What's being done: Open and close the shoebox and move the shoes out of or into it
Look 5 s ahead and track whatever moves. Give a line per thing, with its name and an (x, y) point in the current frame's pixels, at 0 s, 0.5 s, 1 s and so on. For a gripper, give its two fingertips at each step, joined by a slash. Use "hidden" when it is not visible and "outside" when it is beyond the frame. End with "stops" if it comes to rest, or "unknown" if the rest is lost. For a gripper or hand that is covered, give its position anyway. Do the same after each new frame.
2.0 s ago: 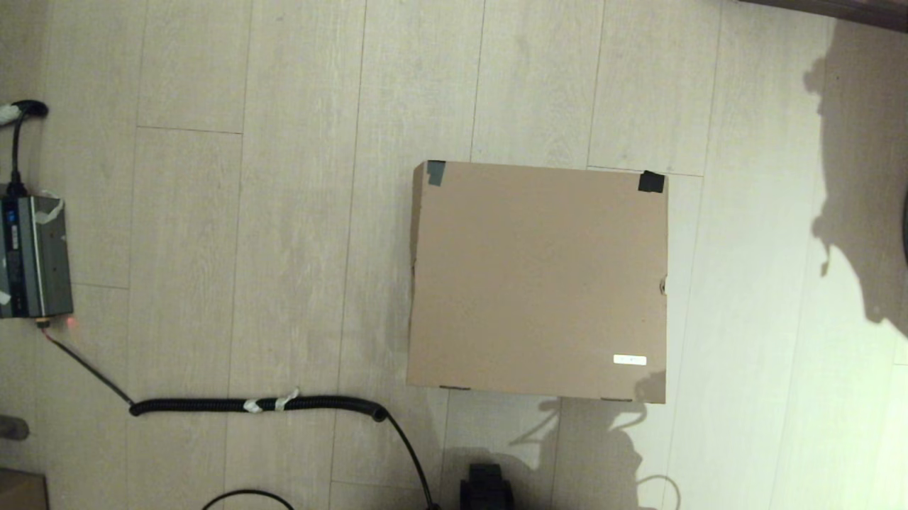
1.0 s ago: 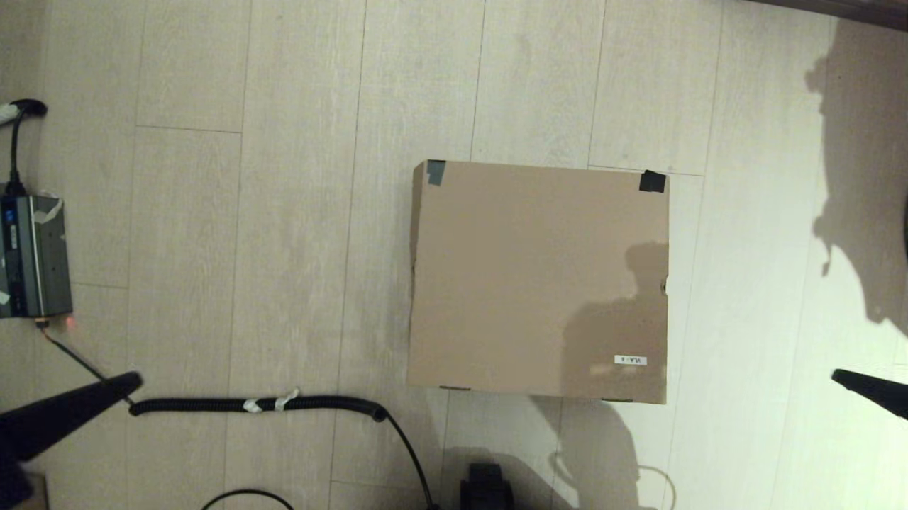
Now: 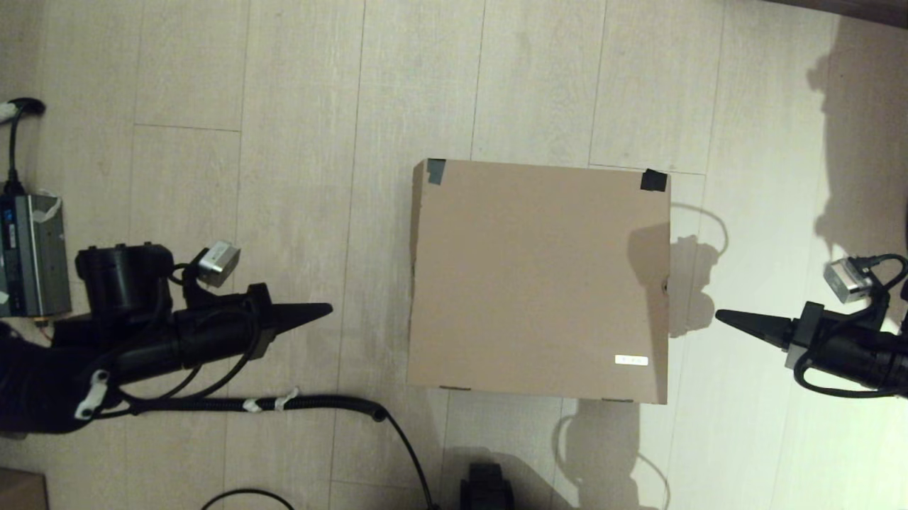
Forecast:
brown cardboard shoebox: (539, 281) (539, 281) (539, 281) (540, 281) (548, 285) (573, 274) (575, 233) (548, 203) (531, 180) (526, 175) (526, 175)
robot's left gripper: (319, 317)/(320, 316) (366, 303)/(366, 302) (387, 312)/(388, 311) (390, 313)/(391, 313) (384, 315)/(385, 314) (366, 294)/(367, 293) (390, 264)/(391, 263) (408, 184)/(409, 183) (371, 118)/(372, 117) (374, 222)/(375, 222) (379, 240)/(381, 240)
robot's right gripper: (717, 316)/(717, 317) (692, 340)/(693, 340) (666, 339)/(666, 339) (643, 349)/(643, 350) (659, 321)/(659, 322) (692, 242)/(690, 244) (728, 142)/(726, 145) (727, 155)/(725, 157) (729, 209)/(728, 211) (732, 233)/(732, 234) (711, 264)/(713, 264)

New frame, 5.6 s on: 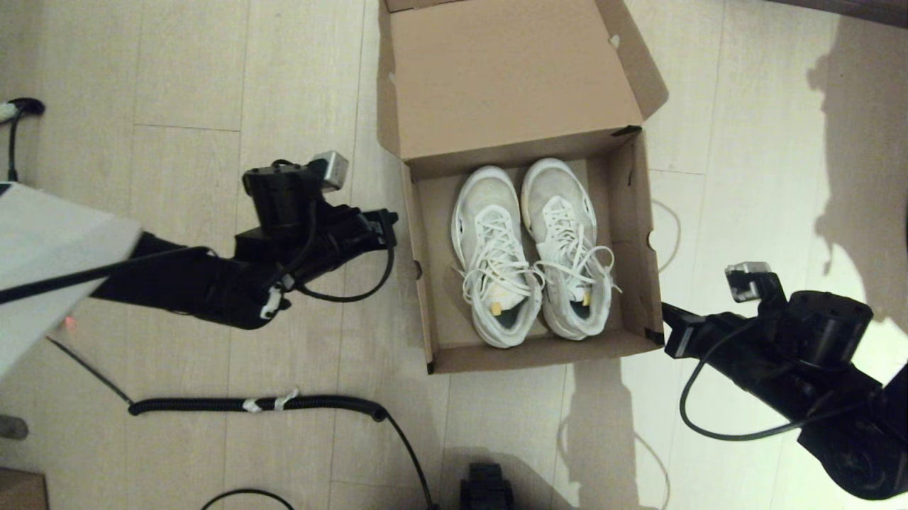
brown cardboard shoebox: (525, 176) (539, 177) (542, 180) (542, 180) (542, 180) (542, 180) (542, 180) (542, 177) (543, 166) stops
white sneaker: (497, 258) (499, 260) (502, 262) (502, 262) (502, 262) (502, 262) (502, 262) (501, 259) (509, 248) (531, 239) (592, 218)
white sneaker: (567, 249) (570, 258) (573, 261) (573, 261) (573, 261) (573, 261) (572, 261) (570, 258) (581, 246) (611, 238) (685, 218)
robot's left gripper: (389, 220)/(390, 220) (418, 219)/(420, 219) (385, 225)/(386, 225) (366, 222)/(368, 222) (363, 223)/(365, 223) (355, 222)/(357, 222) (347, 235)/(349, 235) (342, 235)/(344, 235) (338, 234)/(340, 233) (330, 240)/(332, 240) (323, 246)/(325, 246)
robot's right gripper: (653, 308)/(655, 308) (666, 317)/(668, 317) (689, 260)/(691, 261) (608, 276)/(633, 281) (538, 304)/(584, 297) (510, 316)/(563, 305) (506, 309)/(546, 301) (524, 299)/(541, 296) (536, 279)/(554, 276) (556, 275)/(576, 271) (599, 256)/(620, 252)

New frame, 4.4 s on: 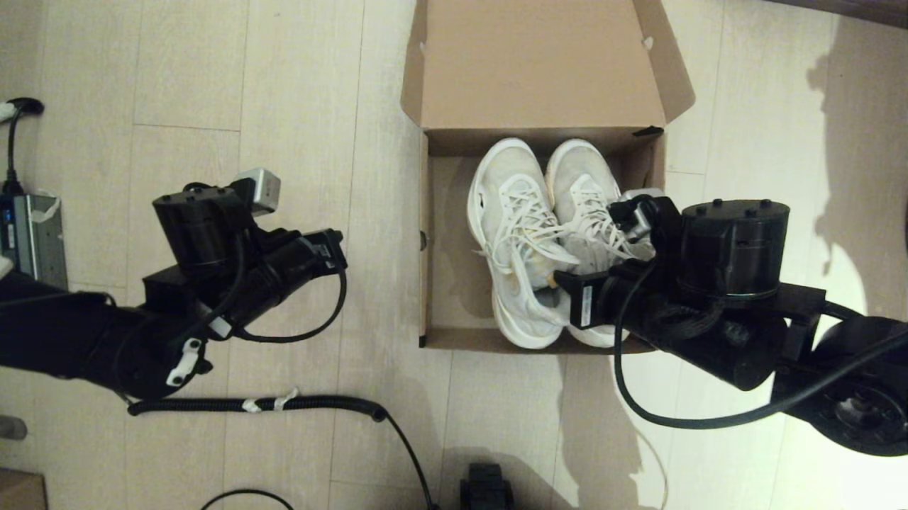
white sneaker: (519, 244) (580, 222) (640, 201) (788, 126) (796, 143) (732, 180) (705, 190) stops
white sneaker: (596, 242) (670, 222) (745, 203) (896, 154) (882, 167) (809, 195) (757, 218) stops
robot's left gripper: (332, 239)/(333, 239) (326, 245)/(328, 244) (304, 263)/(306, 263) (280, 262)/(282, 262) (288, 263)/(290, 262) (299, 274)/(301, 274) (301, 276)/(303, 276) (295, 270)/(297, 270) (289, 271)/(291, 271) stops
robot's right gripper: (553, 274)/(572, 270) (585, 260)/(607, 256) (707, 231)/(729, 227) (869, 171)/(896, 175) (847, 176)/(874, 181) (757, 215)/(778, 218) (729, 224)/(773, 230) (746, 224)/(811, 234) (735, 225)/(802, 240) (726, 232)/(772, 243) (736, 235)/(753, 240)

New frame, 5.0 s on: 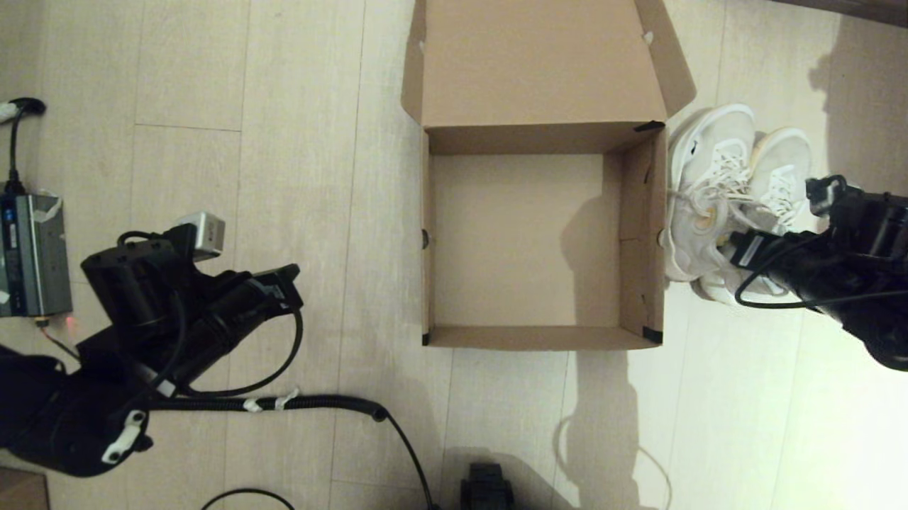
white sneaker: (708, 193) (752, 178) (796, 163) (830, 156) (729, 247) (619, 240) (530, 237) (504, 241) (490, 245) stops
white sneaker: (760, 217) hidden hidden hidden (802, 273) (696, 251) (611, 238) (580, 240) (558, 245) (550, 248) (550, 248)
robot's left gripper: (288, 276)/(289, 275) (276, 268)/(278, 268) (271, 271)/(273, 271) (271, 284)/(274, 283) (277, 284)/(279, 284) (281, 276)/(284, 275) (281, 275)/(283, 274) (278, 272)/(280, 272) (278, 275)/(280, 274) (290, 263)/(292, 262) (338, 237)/(340, 237)
robot's right gripper: (736, 235)/(753, 240) (792, 186)/(809, 191) outside outside (796, 235)/(804, 242) (663, 241)/(676, 242) (595, 243)/(609, 242) (555, 246)/(569, 244) (538, 260)/(573, 255) (598, 214)/(656, 217) (752, 196)/(755, 197)

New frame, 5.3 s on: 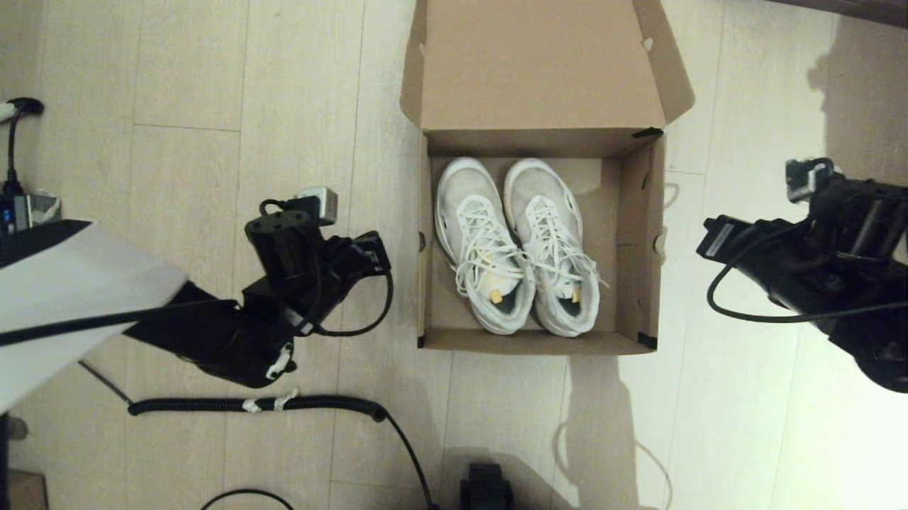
brown cardboard shoebox: (542, 163) (542, 171) (538, 178) (541, 181) (541, 181) (541, 181) (541, 181) (541, 181) (541, 181) (539, 176) (538, 170)
white sneaker: (550, 248) (546, 256) (539, 264) (548, 266) stops
robot's left gripper: (370, 238)/(371, 238) (395, 251)/(397, 251) (401, 279)/(403, 279) (390, 306)/(392, 306) (324, 191)/(326, 191) (330, 116)/(331, 115) (373, 119)/(373, 117) (394, 136)/(395, 135) (400, 135)/(401, 134) stops
robot's right gripper: (706, 222)/(709, 223) (639, 266)/(641, 266) (642, 292)/(644, 292) (689, 284)/(691, 284) (722, 203)/(723, 203) (702, 154)/(703, 155) (707, 134)/(706, 135) (668, 129)/(667, 131) (631, 142)/(630, 144) (638, 129)/(637, 131) (658, 101)/(657, 103)

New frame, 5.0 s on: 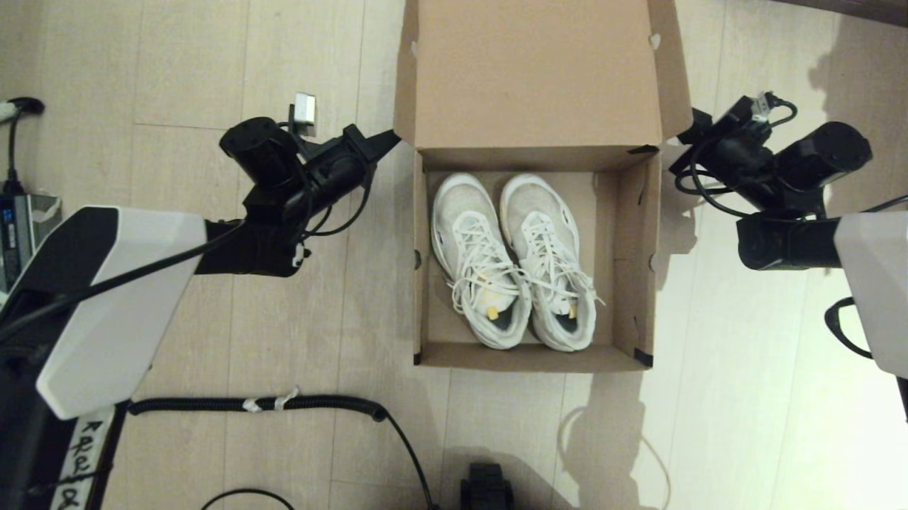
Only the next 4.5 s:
brown cardboard shoebox: (538, 170) (532, 173) (525, 179) (519, 190) (527, 196) (534, 202) stops
white sneaker: (481, 261) (479, 261) (475, 263) (466, 272) (469, 278) (473, 284) stops
white sneaker: (548, 262) (547, 260) (543, 262) (533, 272) (537, 282) (541, 291) (543, 297) stops
robot's left gripper: (403, 138)/(403, 137) (410, 142)/(411, 141) (419, 146)/(419, 145) (409, 147)/(410, 146) (410, 151)/(410, 150) (429, 156)/(429, 156) (443, 164)/(443, 163) (405, 159)/(406, 158) (406, 153)/(407, 152) (407, 152)/(407, 151)
robot's right gripper: (658, 101)/(657, 103) (661, 97)/(659, 99) (633, 130)/(632, 131) (614, 152)/(613, 154) (628, 161)/(627, 163) (634, 171)/(633, 173) (641, 173)/(640, 174) (660, 153)/(659, 154) (635, 156)/(634, 158) (645, 137)/(643, 139)

